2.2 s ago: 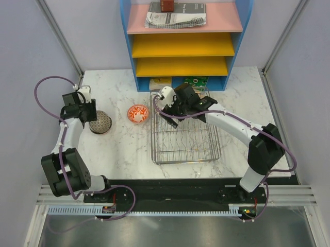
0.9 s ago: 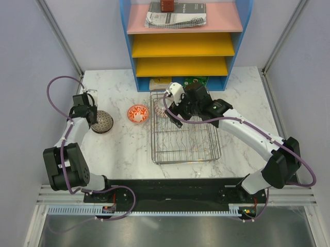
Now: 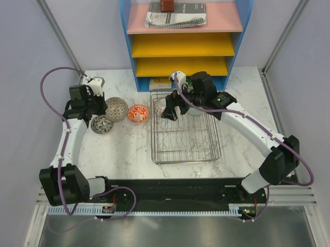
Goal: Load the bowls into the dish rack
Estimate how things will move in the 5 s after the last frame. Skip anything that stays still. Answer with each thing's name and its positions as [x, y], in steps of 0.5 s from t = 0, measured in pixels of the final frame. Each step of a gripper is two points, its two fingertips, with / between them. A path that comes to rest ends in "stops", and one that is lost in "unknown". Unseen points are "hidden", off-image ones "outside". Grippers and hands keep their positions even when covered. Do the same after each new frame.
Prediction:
brown lattice-patterned bowl: [116, 109] [144, 102] [156, 106] [158, 107] [161, 107] [161, 107] [161, 107] [162, 108] [171, 108] [184, 104] [187, 112]
robot's left gripper: [106, 106]/[107, 106] [138, 95]/[138, 96] [154, 99]/[154, 99] [156, 99]/[157, 100] [158, 98]/[158, 98] [158, 98]/[159, 98] [158, 98]/[159, 98] [155, 94]/[163, 103] [147, 92]/[158, 101] [128, 103]/[142, 110] [112, 111]/[128, 116]
robot's right gripper: [162, 115]/[171, 105] [161, 111]/[167, 108] [166, 105]/[168, 105] [166, 105]/[167, 106] [167, 107]/[166, 109] [167, 107]/[166, 109] [167, 107]/[167, 109] [166, 109]/[168, 111] [172, 107]/[180, 108] [182, 108]/[193, 101] [184, 116]/[192, 104]

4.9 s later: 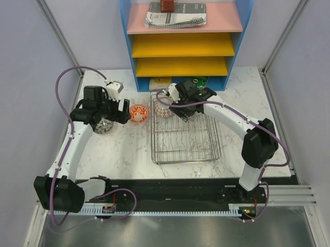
brown lattice-patterned bowl: [187, 112] hidden hidden hidden hidden hidden hidden [181, 122] stops
robot's left gripper: [114, 111]/[130, 116] [103, 114]/[120, 117] [101, 116]/[118, 118] [101, 119]/[117, 121] [101, 119]/[117, 121] [101, 118]/[117, 121] [100, 118]/[117, 121] [99, 118]/[116, 120] [112, 112]/[127, 115] [119, 105]/[134, 109] [126, 110]/[137, 114]
robot's right gripper: [184, 117]/[192, 106] [183, 116]/[188, 103] [180, 118]/[185, 105] [179, 122]/[184, 109] [180, 123]/[185, 109] [180, 126]/[185, 110] [177, 127]/[184, 111] [172, 119]/[180, 103] [172, 108]/[184, 93] [179, 110]/[191, 95] [179, 115]/[191, 99]

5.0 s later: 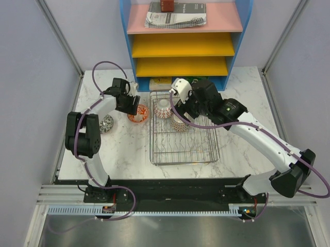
orange and white bowl: [138, 114] [138, 115] [137, 116] [130, 114] [128, 117] [130, 123] [134, 120] [134, 119] hidden hidden hidden
robot's left gripper: [127, 111]/[137, 114] [130, 113]/[133, 114] [132, 112]/[132, 112] [121, 110]/[121, 110] [120, 112]/[120, 112] [124, 119]/[124, 119] [129, 116]/[129, 116] [125, 113]/[132, 116] [107, 98]/[121, 102] [87, 112]/[104, 114] [83, 119]/[101, 120]
robot's right gripper: [179, 115]/[191, 99] [178, 116]/[190, 99] [177, 119]/[187, 101] [166, 130]/[172, 110] [153, 133]/[157, 112] [149, 141]/[151, 120] [149, 142]/[151, 122] [150, 142]/[151, 121] [148, 141]/[147, 121] [136, 136]/[134, 119] [137, 133]/[135, 117]

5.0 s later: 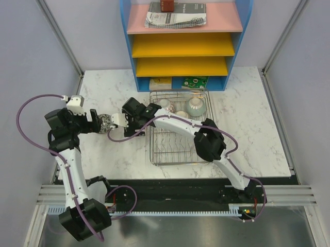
orange and white bowl: hidden hidden hidden [136, 119] [136, 119] hidden [133, 103] [140, 105] [155, 122] [159, 134] [159, 130]
robot's left gripper: [83, 119]/[101, 120] [82, 121]/[99, 120] [82, 121]/[99, 120] [81, 121]/[98, 121] [78, 123]/[95, 121] [74, 124]/[91, 121] [73, 124]/[90, 121] [77, 123]/[93, 120] [80, 121]/[96, 121] stops
robot's right gripper: [137, 133]/[135, 117] [139, 134]/[136, 121] [138, 132]/[137, 125] [137, 129]/[137, 129] [134, 130]/[134, 130] [130, 123]/[130, 123] [126, 109]/[126, 109] [142, 106]/[142, 106] [160, 124]/[160, 124] [161, 133]/[161, 133] [162, 127]/[162, 127]

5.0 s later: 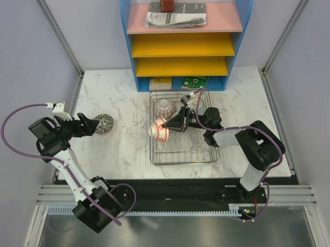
orange and white bowl: [159, 130] [160, 130] [161, 130] [160, 131] [159, 133] [160, 134] [162, 135] [165, 139] [165, 137] [169, 135] [169, 135]
robot's left gripper: [82, 121]/[98, 121] [83, 121]/[98, 121] [83, 121]/[98, 121] [83, 121]/[98, 121] [83, 121]/[98, 121] [83, 121]/[98, 121] [83, 121]/[99, 122] [83, 121]/[99, 122] [82, 122]/[98, 122] [80, 122]/[96, 122] [74, 121]/[90, 119]
robot's right gripper: [162, 127]/[162, 127] [163, 126]/[163, 126] [164, 126]/[164, 126] [163, 127]/[163, 127] [163, 128]/[163, 128] [163, 129]/[163, 129] [164, 128]/[165, 130] [163, 129]/[168, 133] [162, 127]/[171, 129] [165, 128]/[175, 128] [167, 130]/[178, 128]

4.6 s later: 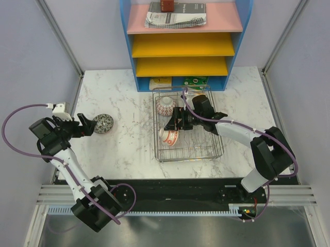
dark floral bowl: [103, 124] [103, 124] [103, 124] [103, 124] [103, 124] [103, 124] [108, 122] [121, 128] [134, 137] stops
robot's left gripper: [79, 122]/[95, 122] [74, 121]/[89, 119] [81, 116]/[97, 115] [84, 121]/[99, 120] [84, 123]/[98, 121] [91, 124]/[104, 124] [101, 121]/[114, 123] [115, 125]/[125, 132] [132, 132]/[139, 141] [130, 124]/[140, 134] [105, 103]/[121, 108]
robot's right gripper: [165, 129]/[176, 128] [167, 130]/[179, 127] [173, 125]/[186, 121] [184, 118]/[199, 112] [184, 107]/[198, 98] [183, 104]/[196, 94] [182, 104]/[196, 94] [182, 105]/[195, 95] [179, 107]/[191, 97] [176, 110]/[188, 99] [160, 124]/[169, 109]

